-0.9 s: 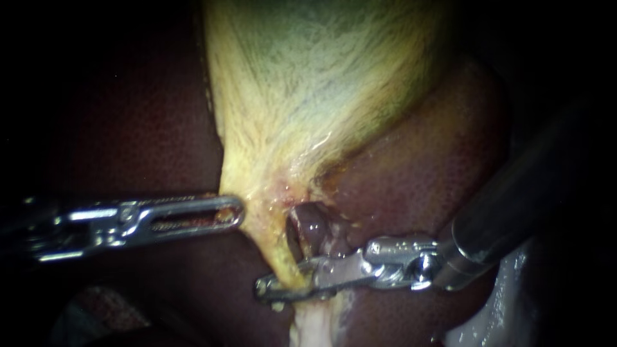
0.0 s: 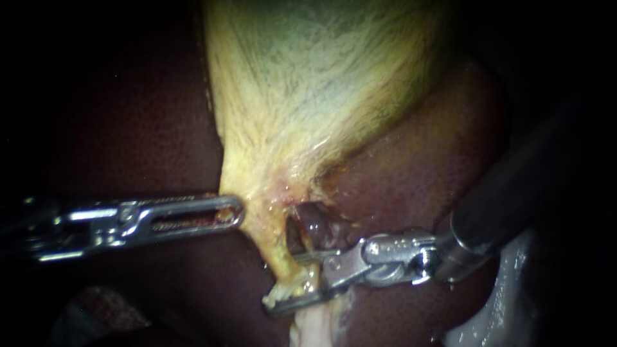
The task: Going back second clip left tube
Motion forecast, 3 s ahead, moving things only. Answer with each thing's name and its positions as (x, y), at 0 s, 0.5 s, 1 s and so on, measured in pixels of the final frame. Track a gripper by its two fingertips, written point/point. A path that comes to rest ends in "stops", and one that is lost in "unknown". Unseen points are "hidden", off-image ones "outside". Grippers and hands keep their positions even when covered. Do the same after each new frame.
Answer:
white surgical clip: (283, 292) (282, 282) (268, 288) (274, 285) (276, 285) (280, 282) (282, 280)
left gripper: (243, 206)/(244, 215) (243, 206)/(244, 215) (245, 207)/(245, 216) (244, 207)/(245, 216) (244, 207)/(245, 216) (255, 204)/(256, 213) (264, 202)/(265, 211)
right gripper: (268, 269)/(269, 311) (289, 239)/(274, 299) (247, 270)/(254, 324) (280, 235)/(280, 289) (333, 215)/(338, 273) (360, 201)/(366, 262) (371, 193)/(378, 255)

